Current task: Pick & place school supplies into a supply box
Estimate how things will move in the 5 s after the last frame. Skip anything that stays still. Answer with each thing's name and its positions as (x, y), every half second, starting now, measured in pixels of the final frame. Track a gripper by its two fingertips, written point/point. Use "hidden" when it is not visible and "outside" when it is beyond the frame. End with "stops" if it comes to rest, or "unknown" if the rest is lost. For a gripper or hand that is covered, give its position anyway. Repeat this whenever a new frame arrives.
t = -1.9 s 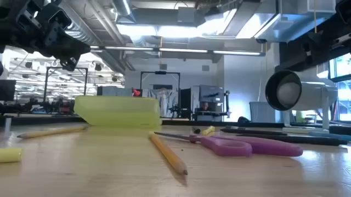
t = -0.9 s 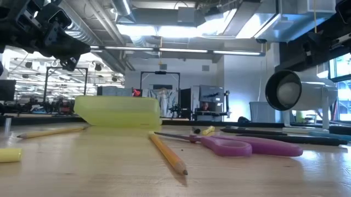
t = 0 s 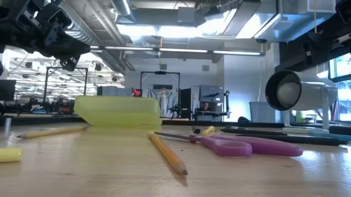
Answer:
robot's left gripper: (90, 51)/(90, 50) (90, 51)/(90, 50) (90, 51)/(90, 50) (91, 51)/(90, 50) (93, 55)/(88, 48) (94, 55)/(88, 48) (98, 59)/(94, 46) (98, 59)/(93, 45) (104, 45)/(99, 35) (84, 65)/(88, 58) (60, 105)/(75, 106)

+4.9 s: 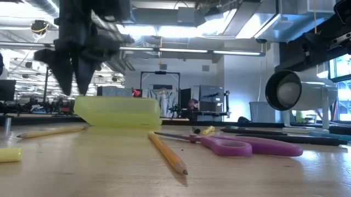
yellow pencil with eraser: (53, 132) (55, 132) (58, 133) (60, 133) (63, 135) (64, 138) (60, 139) stops
robot's left gripper: (65, 98)/(79, 97) (55, 123)/(73, 126) (55, 131)/(68, 133) (62, 133)/(65, 133) (59, 136)/(59, 136) (43, 137)/(42, 137) (45, 138)/(41, 137) (49, 138)/(39, 137) (52, 137)/(42, 136) (45, 137)/(35, 136) (21, 136)/(16, 136)
robot's right gripper: outside/(303, 39) outside/(303, 39) outside/(304, 39) outside/(304, 39) outside/(304, 39) outside/(304, 40) outside/(298, 30) outside/(262, 9) outside/(241, 13) outside/(240, 21) outside/(240, 21)

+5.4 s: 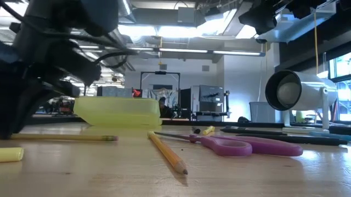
robot's left gripper: (3, 135)/(1, 135) outside (4, 129)/(4, 129) (35, 107)/(34, 107) (109, 27)/(109, 27) (115, 23)/(115, 22) (116, 26)/(118, 15) (93, 14)/outside outside outside outside
robot's right gripper: outside/(240, 22) outside/(240, 22) outside/(237, 24) outside/(237, 25) outside/(235, 21) outside/(230, 2) outside outside/(142, 6) outside/(76, 7) (47, 22)/(82, 51) (44, 88)/(76, 99)

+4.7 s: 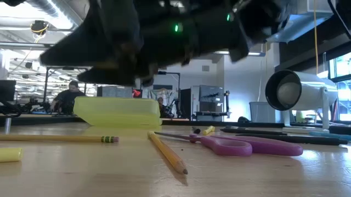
yellow pencil with eraser: (56, 138) (56, 138) (56, 138) (56, 138) (56, 138) (56, 138) (56, 137) (71, 123) (121, 59) (142, 73) (140, 86)
robot's right gripper: (45, 60)/(80, 79) (28, 92)/(62, 101) (48, 143)/(73, 138) (64, 154)/(78, 149) (73, 167)/(82, 161) (71, 164)/(80, 159) (74, 159)/(76, 158) (79, 115)/(81, 115) (128, 43)/(129, 44) (150, 74)/(151, 75) (142, 83)/(143, 84)

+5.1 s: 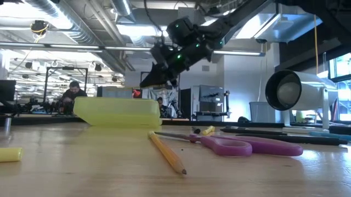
yellow pencil with eraser: (139, 88) (129, 99) hidden hidden hidden hidden hidden hidden hidden hidden hidden
robot's left gripper: outside outside outside outside outside outside outside outside outside outside (62, 139)/(62, 138)
robot's right gripper: (140, 86)/(141, 86) (129, 97)/(130, 98) (131, 107)/(132, 107) (130, 112)/(132, 113) (129, 111)/(133, 113) (132, 72)/(138, 75) (152, 65)/(158, 68) (200, 55)/(206, 61) (231, 11)/(235, 23) outside outside/(294, 3)

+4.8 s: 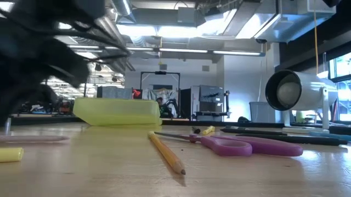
pink pencil: (29, 139) (67, 136) (70, 128) (72, 118) (94, 87) hidden hidden hidden hidden hidden hidden
robot's left gripper: (1, 144)/(0, 144) (93, 136)/(93, 136) (91, 124)/(92, 124) (91, 122)/(91, 122) (115, 78)/(115, 78) (126, 78)/(126, 78) (130, 103)/(130, 103) (127, 114)/(127, 114) (124, 114)/(125, 114) (123, 73)/(123, 71) (121, 4)/outside
robot's right gripper: outside (300, 6)/(299, 13) (301, 6)/(299, 13) (299, 6)/(298, 12) (298, 12)/(297, 19) (296, 11)/(295, 19) (294, 6)/(293, 14) (294, 6)/(293, 14) (294, 6)/(293, 14) (294, 7)/(294, 14) (291, 5)/(291, 13)

